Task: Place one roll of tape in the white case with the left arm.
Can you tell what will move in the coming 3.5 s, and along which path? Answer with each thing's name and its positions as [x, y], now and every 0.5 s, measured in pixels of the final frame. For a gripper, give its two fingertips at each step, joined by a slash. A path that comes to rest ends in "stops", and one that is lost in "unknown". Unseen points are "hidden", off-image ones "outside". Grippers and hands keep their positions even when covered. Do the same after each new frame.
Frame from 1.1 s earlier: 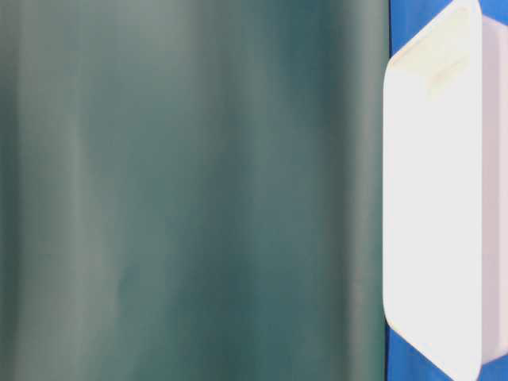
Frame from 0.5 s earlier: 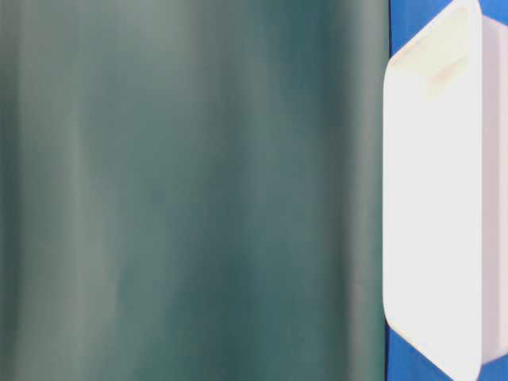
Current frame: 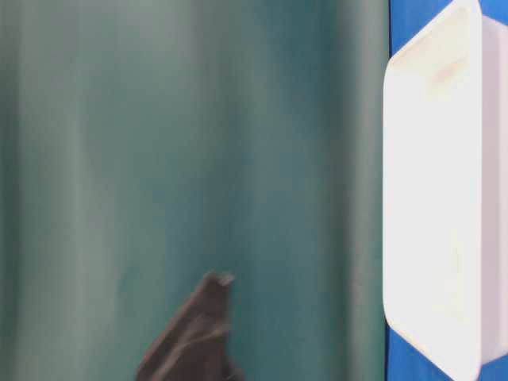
red tape roll: hidden hidden hidden hidden hidden [389, 206] [416, 201] [454, 196]
black and white gripper: outside [474, 202]/[506, 224] outside outside outside [403, 203]/[414, 203] [424, 196]/[433, 191] [457, 191]/[466, 184]

